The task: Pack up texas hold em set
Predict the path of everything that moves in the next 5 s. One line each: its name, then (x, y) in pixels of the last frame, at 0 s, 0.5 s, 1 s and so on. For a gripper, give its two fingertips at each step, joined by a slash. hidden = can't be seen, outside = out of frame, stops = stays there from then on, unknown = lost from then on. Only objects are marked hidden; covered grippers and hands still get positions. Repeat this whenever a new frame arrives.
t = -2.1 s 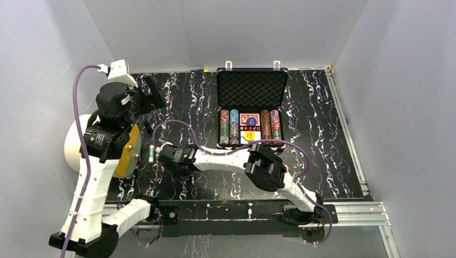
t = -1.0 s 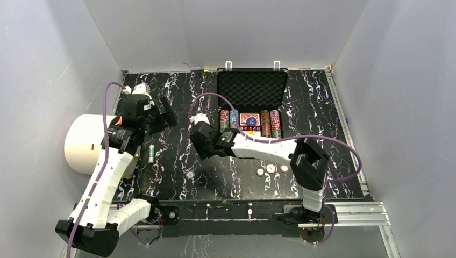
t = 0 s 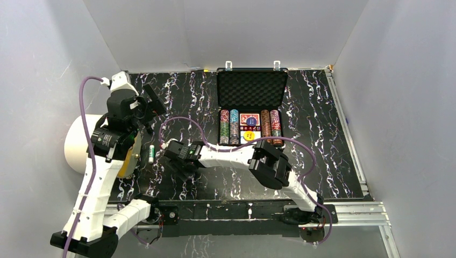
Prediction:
robot's left gripper: (140, 109)/(162, 100) (142, 112)/(164, 103) (155, 144)/(174, 134) (177, 159)/(190, 153) (203, 150)/(212, 150) (215, 139)/(222, 140) (220, 137)/(223, 137) (223, 134)/(223, 134) (234, 136)/(234, 136) stops
robot's right gripper: (184, 178)/(193, 169) (187, 175)/(195, 168) (197, 165)/(205, 160) (203, 147)/(213, 145) (218, 134)/(227, 137) (221, 134)/(229, 138) (220, 133)/(227, 138) (222, 129)/(235, 135) (255, 127)/(271, 128) (261, 134)/(276, 137) (259, 136)/(274, 139)

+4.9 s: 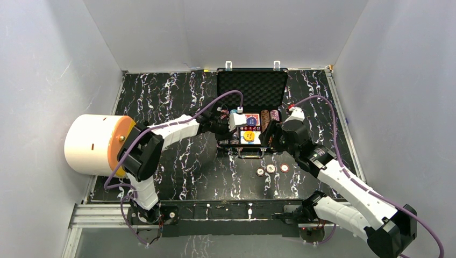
robot's left gripper: (234, 138)/(234, 138) (237, 136)/(237, 136) (221, 117)/(224, 119) (213, 122)/(218, 123) (212, 124)/(217, 125) (211, 126)/(217, 127) (194, 121)/(206, 120) (179, 123)/(198, 120) (182, 127)/(200, 125) (183, 128)/(201, 125) (185, 132)/(202, 129)
robot's right gripper: (260, 136)/(275, 138) (257, 141)/(266, 142) (238, 139)/(246, 140) (234, 141)/(241, 141) (234, 138)/(239, 138) (233, 135)/(239, 135) (250, 132)/(263, 134) (263, 165)/(279, 166) (257, 170)/(269, 171) (255, 171)/(265, 171) (254, 170)/(263, 170)

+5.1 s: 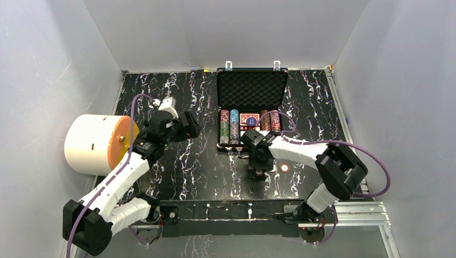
brown poker chip: (259, 172) (258, 171) (253, 161) (247, 157) (248, 156) hidden hidden hidden hidden hidden hidden
robot's left gripper: (184, 130)/(201, 127) (194, 141)/(210, 139) (225, 163)/(238, 166) (239, 159)/(246, 160) (245, 155)/(245, 155) (255, 146)/(255, 146) (266, 144)/(266, 144) (266, 142)/(266, 142) (269, 140)/(269, 140) (268, 142)/(268, 142) (268, 140)/(269, 145)
robot's right gripper: (253, 170)/(265, 171) (254, 169)/(263, 170) (250, 158)/(259, 161) (244, 152)/(251, 157) (243, 151)/(251, 157) (268, 119)/(284, 129) (288, 124)/(303, 132) (289, 127)/(303, 134) (288, 129)/(301, 135) (287, 130)/(301, 136) (285, 134)/(298, 140)

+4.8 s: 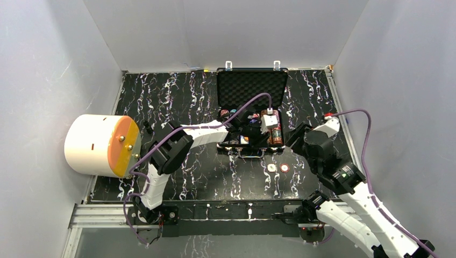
cream poker chip: (271, 167) (271, 167) (271, 167) (271, 167) (271, 167) (272, 168) (272, 168) hidden hidden hidden (255, 138)
robot's left gripper: (268, 140)/(269, 145) (238, 123)/(245, 131) (208, 131)/(224, 134) (205, 134)/(222, 135) (206, 136)/(222, 138) (211, 140)/(226, 141) (235, 159)/(246, 160) (252, 162)/(261, 163) (260, 154)/(263, 154) (260, 154)/(260, 154) (260, 131)/(260, 131)
robot's right gripper: (286, 133)/(298, 139) (271, 149)/(281, 152) (267, 148)/(279, 151) (264, 165)/(277, 168) (266, 168)/(278, 171) (269, 166)/(278, 168) (267, 160)/(276, 162) (261, 151)/(268, 156) (258, 150)/(265, 155) (256, 146)/(269, 154) (284, 122)/(289, 125)

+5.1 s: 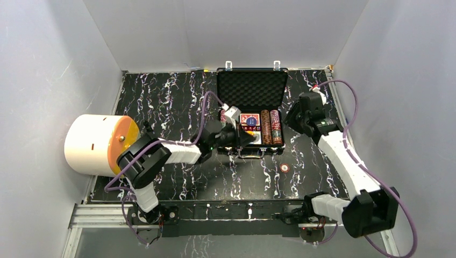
robot's left gripper: (256, 139)/(256, 139) (272, 127)/(272, 127) (274, 121)/(274, 121) (274, 126)/(274, 126) (273, 119)/(273, 119) (273, 119)/(273, 119) (274, 120)/(274, 120) (273, 122)/(273, 122) (273, 125)/(273, 125) (275, 122)/(275, 122) (275, 126)/(275, 126)
robot's right gripper: (282, 120)/(290, 125) (288, 123)/(292, 125) (288, 130)/(293, 133) (288, 130)/(292, 132) (287, 130)/(292, 133) (281, 130)/(283, 132) (280, 123)/(281, 124) (278, 125)/(280, 126) stops

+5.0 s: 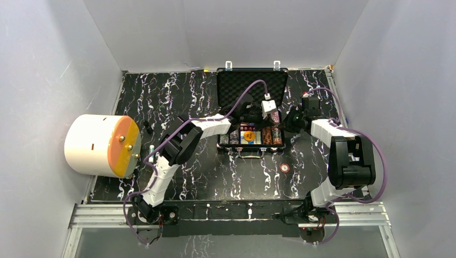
red poker chip: (284, 168) (284, 168) (284, 168) (284, 168) (284, 168) (284, 168) (284, 168) (285, 169) (281, 166) (273, 161) (268, 158)
robot's left gripper: (275, 125)/(275, 125) (274, 127)/(274, 127) (276, 122)/(277, 127) (267, 122)/(270, 128) (234, 108)/(250, 117) (211, 125)/(228, 131) (213, 128)/(230, 133) (217, 130)/(233, 136) (237, 148)/(250, 151) (256, 160)/(263, 161) (260, 157)/(267, 158)
robot's right gripper: (278, 126)/(280, 127) (280, 128)/(281, 128) (284, 118)/(289, 121) (287, 127)/(294, 131) (285, 147)/(297, 153) (280, 159)/(295, 166) (279, 165)/(291, 170) (281, 166)/(290, 170) (276, 160)/(284, 164) (266, 156)/(273, 161) (263, 153)/(269, 159)

